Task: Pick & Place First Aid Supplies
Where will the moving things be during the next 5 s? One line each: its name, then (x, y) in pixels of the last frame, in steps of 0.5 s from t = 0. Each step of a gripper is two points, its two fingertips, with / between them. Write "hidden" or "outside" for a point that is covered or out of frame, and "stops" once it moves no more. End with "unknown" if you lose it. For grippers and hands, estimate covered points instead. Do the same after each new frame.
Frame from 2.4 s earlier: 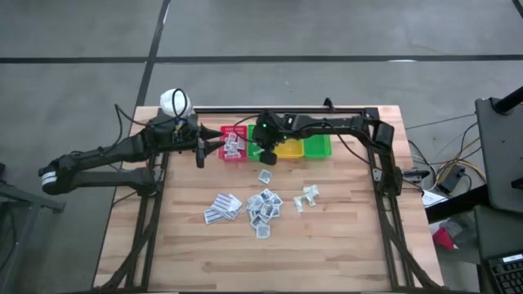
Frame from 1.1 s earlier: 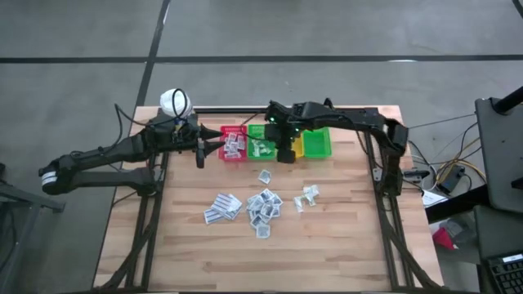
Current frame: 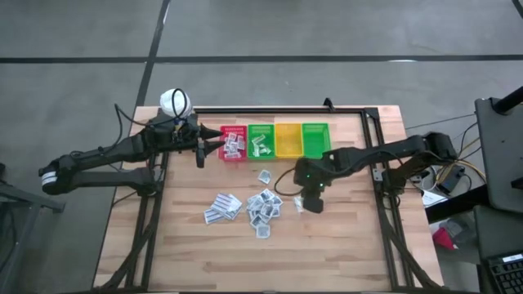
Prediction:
small white-green sachet: (298, 204) hidden hidden hidden hidden hidden hidden hidden hidden (269, 206) (266, 193)
robot's right gripper: (302, 198)/(302, 197) (301, 210)/(302, 209) (300, 210)/(303, 205) (298, 209)/(302, 205) (297, 209)/(301, 206) (299, 213)/(302, 210) (301, 211)/(302, 210) (303, 209)/(303, 209) (301, 211)/(301, 211) (275, 211)/(275, 211) (265, 202)/(265, 202)

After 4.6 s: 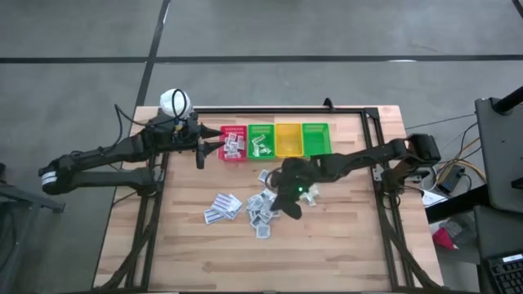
small white-green sachet: (269, 206) (265, 190) (261, 174) (264, 138) (261, 140) stops
robot's right gripper: (270, 210)/(270, 210) (267, 198)/(267, 198) (263, 177)/(263, 177) (270, 138)/(270, 138) (266, 140)/(266, 140) (264, 145)/(264, 145) (261, 144)/(261, 144) (262, 147)/(263, 143) (273, 150)/(274, 146) (284, 161)/(284, 158) (295, 182)/(295, 179)

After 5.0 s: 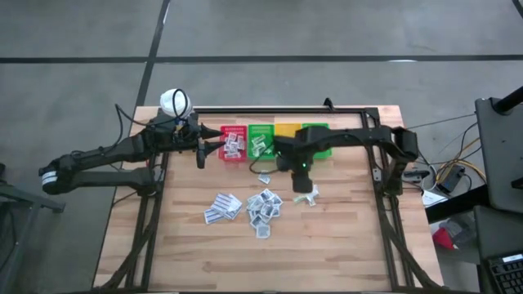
robot's right gripper: (295, 182)/(295, 179) (301, 196)/(300, 192) (299, 198)/(297, 191) (302, 200)/(298, 193) (301, 201)/(298, 194) (297, 196)/(296, 193) (291, 191)/(291, 191) (289, 189)/(289, 189) (293, 192)/(291, 188) (294, 191)/(292, 183) (298, 193)/(296, 186)

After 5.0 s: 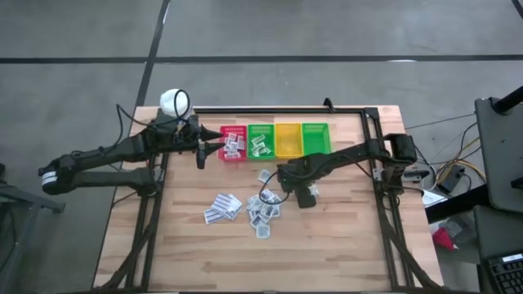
small white-green sachet: hidden hidden (276, 180) (272, 171) (273, 153) (265, 145) (262, 146) (260, 146) hidden (260, 147) (260, 147)
robot's right gripper: (298, 193)/(296, 186) (295, 188)/(295, 188) (283, 179)/(283, 179) (275, 168)/(275, 168) (274, 160)/(274, 160) (267, 127)/(267, 127) (264, 142)/(264, 142) (261, 148)/(261, 148) (259, 148)/(259, 144) (273, 151)/(273, 146) (296, 170)/(296, 165)

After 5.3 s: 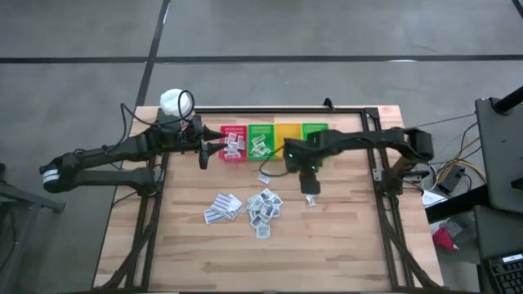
small white-green sachet: hidden (311, 190) (311, 190) (311, 190) (311, 190) (311, 190) (310, 190) (310, 189) (308, 189) (295, 185) (278, 173)
robot's right gripper: (302, 182)/(301, 176) (313, 192)/(312, 186) (312, 191)/(311, 185) (312, 191)/(311, 185) (313, 191)/(312, 186) (313, 192)/(312, 187) (312, 191)/(312, 188) (312, 190)/(312, 189) (313, 186)/(313, 186) (298, 178)/(298, 178) (275, 166)/(275, 166)

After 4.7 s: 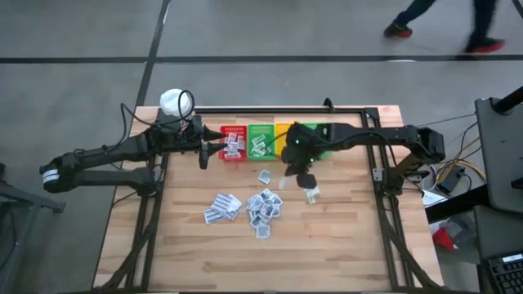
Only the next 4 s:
small white-green sachet: (283, 182) (275, 167) (262, 145) (257, 141) (258, 148) stops
robot's right gripper: (285, 175)/(285, 175) (275, 160)/(275, 160) (265, 130)/(265, 130) (265, 131)/(265, 131) (265, 137)/(265, 137) (263, 137)/(263, 137) (262, 139)/(263, 135) (278, 146)/(278, 141) (305, 179)/(304, 173)

